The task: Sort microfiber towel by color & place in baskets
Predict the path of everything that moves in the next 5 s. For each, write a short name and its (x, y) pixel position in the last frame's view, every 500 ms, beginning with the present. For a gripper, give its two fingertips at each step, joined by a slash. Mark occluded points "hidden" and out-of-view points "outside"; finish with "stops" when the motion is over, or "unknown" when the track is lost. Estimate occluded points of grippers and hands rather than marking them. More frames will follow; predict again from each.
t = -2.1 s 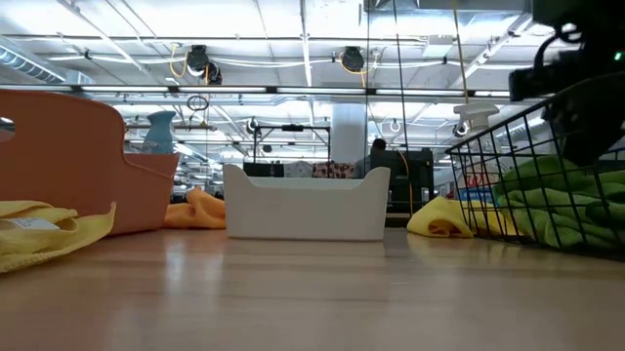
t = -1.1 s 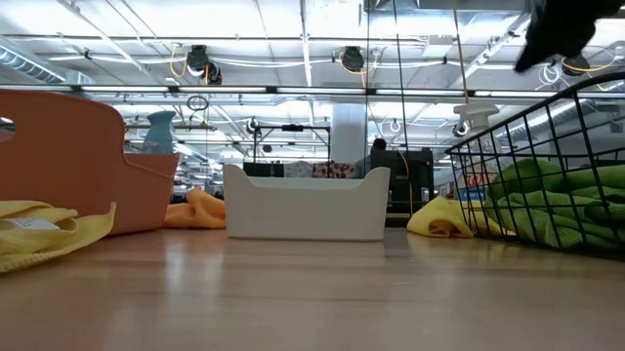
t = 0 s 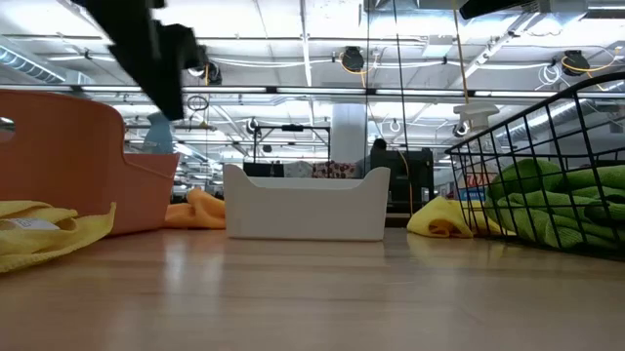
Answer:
yellow microfiber towel with tag: (34, 234) (34, 234) (34, 234) (69, 206) (103, 179) (147, 134) (198, 78) (248, 22) (258, 17) (245, 44) (256, 61)
robot's left gripper: (180, 117)/(150, 66) (38, 99)/outside outside outside outside (289, 1)/outside outside outside outside outside outside
robot's right gripper: (465, 14)/(464, 15) (467, 11)/(465, 12) (461, 1)/(459, 2) outside outside outside outside outside outside outside (299, 11)/(299, 11)

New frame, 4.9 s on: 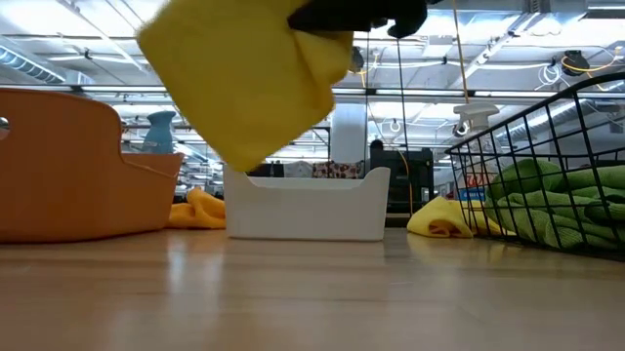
yellow microfiber towel with tag: (246, 63) (295, 54) (320, 34) (323, 31) (282, 27) (182, 62) (140, 82) (127, 109) (113, 137) (102, 162) (98, 175)
robot's left gripper: outside outside outside (296, 20)/(320, 18) outside (175, 36)/(175, 36) (140, 52)/(140, 52) (161, 59)/(162, 59) (85, 114)/(85, 115) (25, 142)/(24, 142) (20, 140)/(12, 143)
robot's right gripper: (293, 17)/(293, 17) (323, 4)/(323, 4) outside outside outside (359, 12)/(355, 14) (364, 28)/(359, 30) (367, 36)/(362, 37) stops

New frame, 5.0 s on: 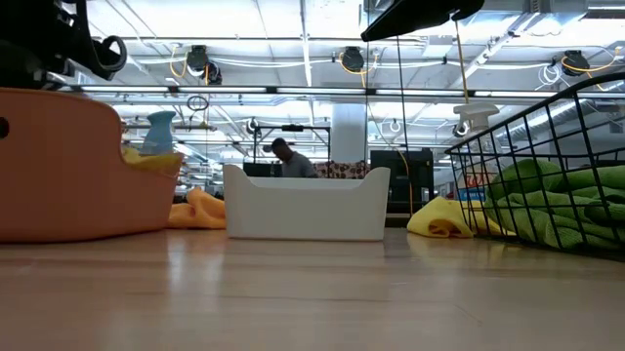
yellow microfiber towel with tag: (98, 175) hidden (99, 170) (86, 179) hidden hidden (83, 170) (104, 160) (80, 177) (68, 177) (68, 177)
robot's left gripper: (20, 140)/(12, 143) (29, 138)/(25, 139) (86, 126)/(85, 127) (51, 142)/(38, 146) (55, 109)/(36, 105) (43, 112)/(42, 112) (83, 116)/(83, 116) (129, 99)/(129, 99) (83, 136)/(83, 136) (67, 138)/(65, 138) (97, 101)/(96, 99)
robot's right gripper: (367, 36)/(362, 37) (367, 36)/(362, 37) (366, 37)/(361, 38) (366, 37)/(361, 38) (367, 38)/(362, 39) (368, 41)/(363, 42) (369, 42)/(364, 43) (367, 48)/(363, 48) stops

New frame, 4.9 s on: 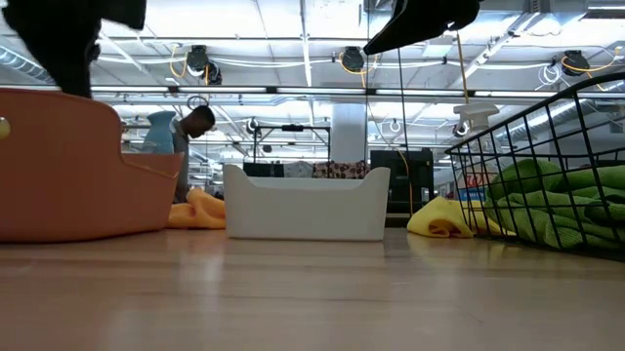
yellow microfiber towel: (457, 218) (457, 218) (457, 218) (457, 218) (457, 218) (457, 218) (457, 218) (456, 220) (447, 216) (411, 160) (409, 103)
robot's left gripper: (89, 114)/(88, 112) (76, 142)/(76, 143) (74, 158)/(73, 159) (207, 65)/(209, 64) (232, 104)/(234, 105) (259, 106)/(262, 107) (262, 130)/(264, 131) (261, 131)/(263, 132) (262, 129)/(264, 131) (288, 101)/(291, 102) (322, 22)/(339, 2)
robot's right gripper: (369, 50)/(365, 51) (369, 50)/(365, 51) (369, 51)/(365, 51) (380, 80)/(381, 75) (408, 127)/(411, 129) (423, 170)/(420, 169) (423, 194)/(420, 192) (434, 221)/(429, 217) (432, 217)/(432, 217) (398, 117)/(398, 117) (402, 26)/(402, 26)

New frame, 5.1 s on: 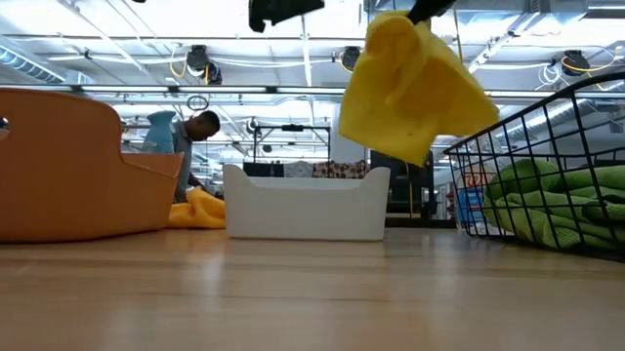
yellow microfiber towel: (410, 92) (405, 94) (400, 95) (381, 90) (281, 75) (147, 68) (112, 94) (83, 118) (83, 133) (85, 141) (87, 144)
robot's left gripper: (324, 0)/outside outside (359, 46)/(379, 21) (375, 51)/(377, 47) (269, 17)/(269, 16) (144, 8)/(144, 7) (93, 52)/(94, 51) (98, 98)/(98, 98) (100, 131)/(101, 132) (72, 103)/(76, 102) (123, 77)/(123, 64)
robot's right gripper: (403, 27)/(403, 27) (393, 22)/(393, 22) (390, 22)/(390, 22) (385, 17)/(384, 17) (403, 17)/(395, 24) (418, 32)/(410, 37) (426, 27)/(417, 33) (430, 21)/(421, 29) (430, 21)/(421, 29) (441, 50)/(430, 54) (439, 48)/(428, 52)

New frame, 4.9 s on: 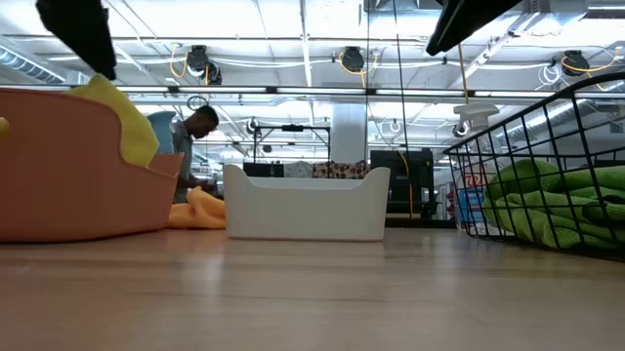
yellow microfiber towel: (86, 142) (90, 148) (84, 127) (89, 143) (87, 166) hidden hidden (88, 179) (97, 178) (104, 179) (104, 179)
orange plastic basket: (69, 167) (69, 167) (69, 167) (69, 167) (69, 167) (73, 170) (78, 174) stops
robot's left gripper: (112, 79)/(112, 66) (106, 107)/(106, 107) (110, 71)/(112, 70) (123, 87)/(131, 83) (122, 152)/(135, 154) (117, 126)/(117, 126) (104, 165)/(110, 169) (85, 134)/(99, 146) (117, 104)/(122, 111) (132, 156)/(132, 156) (121, 190)/(121, 190)
robot's right gripper: (441, 50)/(430, 54) (437, 46)/(426, 51) (437, 46)/(426, 50) (436, 45)/(425, 49) (435, 44)/(424, 49) (435, 44)/(423, 48) (431, 40)/(420, 45) (432, 41)/(420, 45) (432, 41)/(420, 45) (433, 42)/(421, 46) (441, 66)/(428, 67)

